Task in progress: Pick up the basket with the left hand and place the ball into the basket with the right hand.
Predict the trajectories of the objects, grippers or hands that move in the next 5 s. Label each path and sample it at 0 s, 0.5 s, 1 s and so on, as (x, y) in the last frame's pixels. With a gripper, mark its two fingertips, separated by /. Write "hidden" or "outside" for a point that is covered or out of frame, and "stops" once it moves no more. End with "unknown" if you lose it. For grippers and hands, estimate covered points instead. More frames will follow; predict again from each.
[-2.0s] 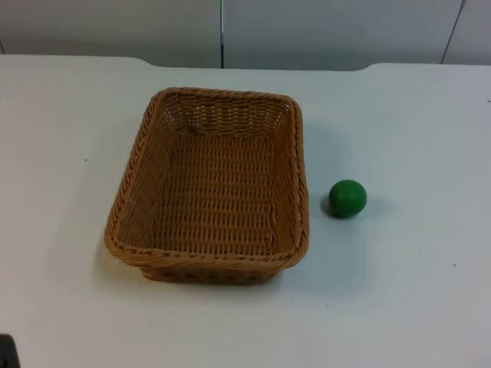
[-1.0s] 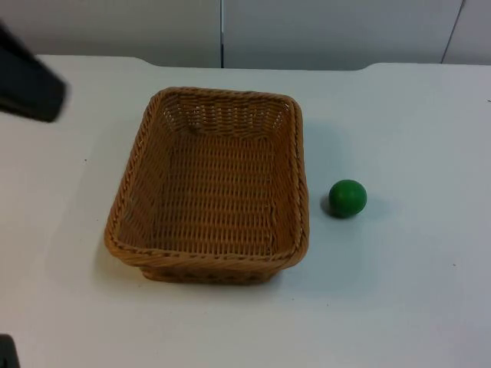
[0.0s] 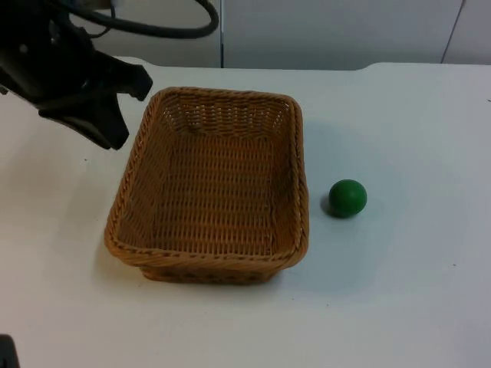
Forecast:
brown wicker basket: (211, 186) (211, 186) (211, 186) (210, 186) (205, 181) (200, 155) (194, 134) (188, 135) stops
robot's left gripper: (115, 141)/(120, 141) (107, 131)/(145, 132) (110, 168)/(147, 169) (121, 198)/(148, 198) (134, 182)/(143, 181) (126, 171)/(134, 168) (129, 143)/(137, 139) (120, 142)/(128, 139) stops

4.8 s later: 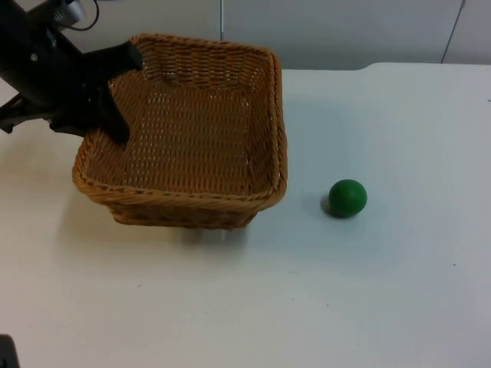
green ball: (348, 198) (348, 198) (348, 198) (348, 198) (348, 198) (348, 198) (348, 198) (349, 197) (350, 197) (365, 77) (287, 10)
robot's right gripper: outside outside outside outside (395, 139)/(415, 137) (361, 165)/(406, 160) (336, 182)/(378, 177) (327, 192)/(368, 187) (329, 211)/(363, 207) (355, 115)/(386, 107) outside

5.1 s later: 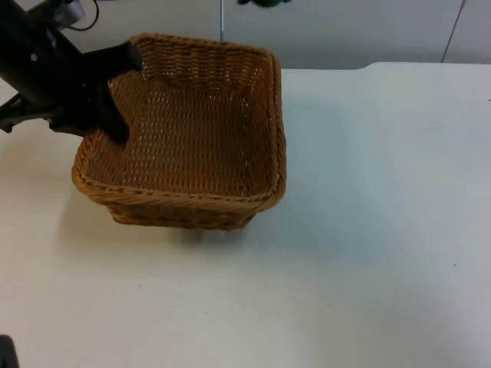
brown wicker basket: (186, 133) (179, 118) (178, 115) (177, 114) (177, 114) (184, 120) (196, 129) (196, 129) (197, 129) (197, 128) (194, 122)
green ball: (266, 0) (218, 87) (210, 81) (206, 75) (205, 73) (205, 73) (205, 73) (204, 80) (203, 88) (203, 90) (195, 82)
robot's left gripper: (118, 139)/(126, 136) (112, 126)/(120, 123) (110, 123)/(118, 120) (110, 123)/(118, 120) (110, 123)/(118, 120) (119, 136)/(126, 132) (128, 138)/(136, 134) (128, 138)/(136, 133) (129, 138)/(136, 133) (129, 137)/(137, 133) (127, 132)/(134, 128)
robot's right gripper: outside (195, 99)/(227, 94) (187, 99)/(218, 93) (182, 84)/(214, 78) (182, 84)/(214, 78) (182, 84)/(214, 78) (182, 84)/(213, 78) (183, 85)/(214, 80) (180, 93)/(222, 86) (290, 0)/(291, 0) outside

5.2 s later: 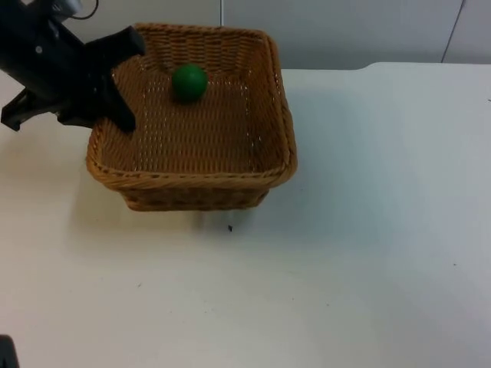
brown wicker basket: (193, 120) (196, 127) (200, 166) (205, 169) stops
green ball: (189, 82) (226, 90) (243, 136) (244, 142) (250, 143) stops
robot's left gripper: (125, 129)/(132, 125) (128, 136)/(135, 133) (138, 178)/(145, 174) (140, 186)/(150, 181) (133, 177)/(171, 158) (104, 112)/(143, 98) outside outside stops

